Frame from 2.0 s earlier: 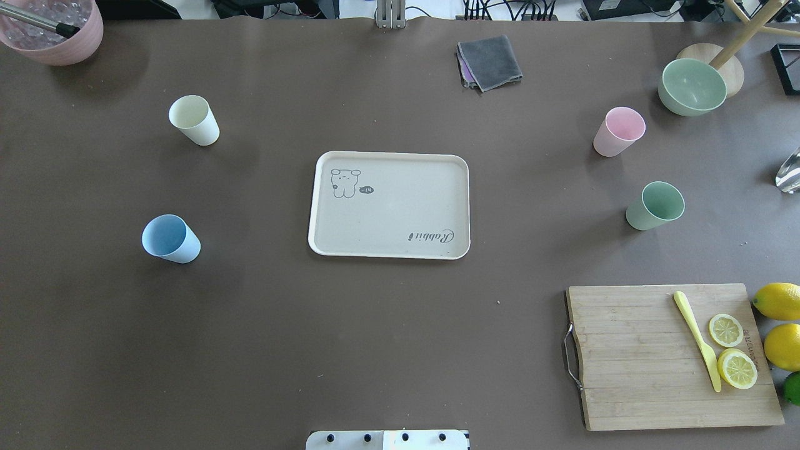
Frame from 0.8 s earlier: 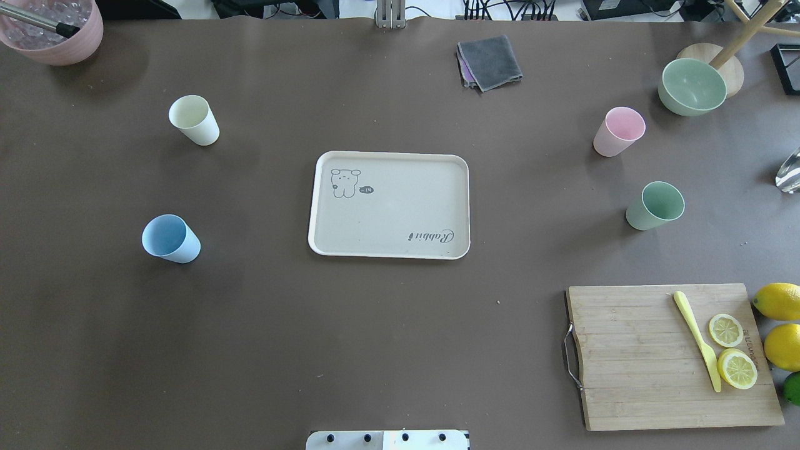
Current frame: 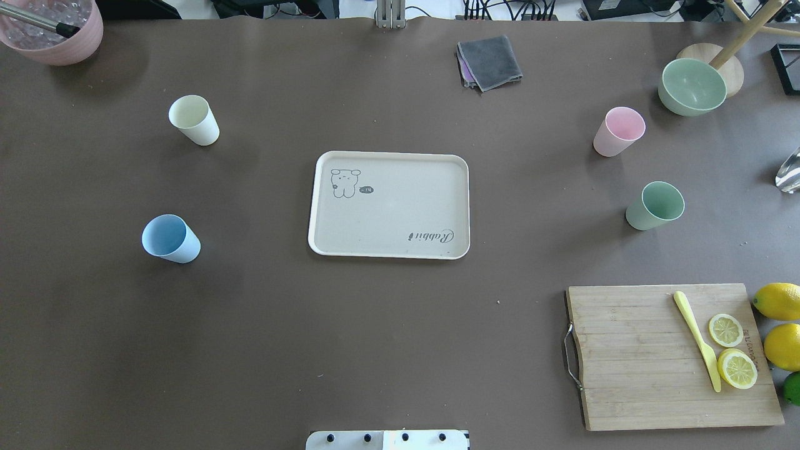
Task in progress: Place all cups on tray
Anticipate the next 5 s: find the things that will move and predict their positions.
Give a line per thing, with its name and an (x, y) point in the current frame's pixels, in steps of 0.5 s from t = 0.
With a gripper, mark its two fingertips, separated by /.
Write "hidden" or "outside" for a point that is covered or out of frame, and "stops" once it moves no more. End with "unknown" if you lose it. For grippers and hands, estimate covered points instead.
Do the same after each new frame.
green cup: (655, 206) (655, 206) (655, 206) (655, 206) (655, 206) (651, 204) (593, 189) (463, 208) (439, 222) stops
blue cup: (171, 239) (171, 239) (171, 239) (171, 239) (171, 239) (171, 239) (171, 239) (171, 239) (171, 239) (197, 231) (228, 222)
robot's left gripper: outside outside outside outside outside outside outside/(35, 164) (59, 188)/(108, 182) (96, 204)/(144, 199) (129, 243)/(175, 243) (166, 247)/(173, 247)
robot's right gripper: outside outside (711, 191)/(748, 190) (673, 192)/(708, 191) (663, 204)/(694, 202) (664, 205)/(669, 205) (585, 187)/(586, 187) (482, 212)/(483, 212) (453, 227)/(461, 228) (446, 205)/(482, 213) (451, 191)/(494, 202)

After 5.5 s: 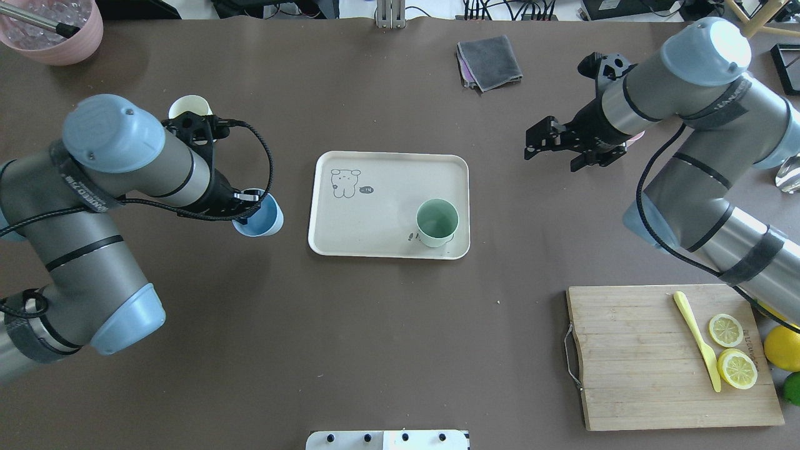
blue cup: (258, 214) (308, 214) (356, 215) stops
pink cup: (619, 131) (619, 131) (619, 131) (619, 131) (619, 131) (576, 123) (490, 135) (431, 165) (424, 174) stops
robot's left gripper: (240, 219)/(241, 219) (316, 222)/(317, 222) (341, 220)/(343, 220) (334, 220)/(361, 215) (318, 216)/(366, 208) (271, 182)/(324, 174) (166, 122)/(220, 126) (114, 95)/(166, 100) (128, 91)/(175, 93) (146, 107)/(187, 109) (173, 120)/(194, 121)
robot's right gripper: (528, 155)/(570, 166) (605, 136)/(649, 141) (621, 133)/(664, 138) (618, 127)/(657, 133) (622, 133)/(650, 138) (605, 129)/(606, 129) (493, 135)/(494, 136) (444, 172)/(446, 173) (421, 168)/(449, 176) (421, 148)/(465, 162) (425, 145)/(470, 158)

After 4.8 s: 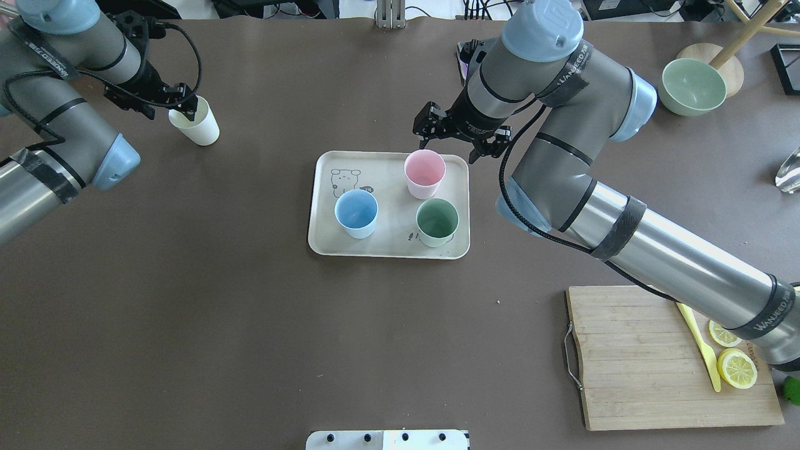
cream cup: (194, 120) (210, 116) (280, 117) (333, 157) (341, 174) stops
robot's left gripper: (158, 117)/(192, 119) (194, 116)/(196, 116) (262, 112)/(264, 112) (320, 162)/(321, 162) (312, 165)/(331, 164) (190, 132)/(235, 135) (4, 123)/(50, 138) outside outside outside outside
robot's right gripper: (424, 145)/(469, 158) (426, 144)/(471, 157) (452, 131)/(496, 145) (483, 128)/(528, 140) (490, 130)/(534, 141) (554, 109)/(597, 119) (694, 115)/(736, 114) (795, 155)/outside outside outside outside

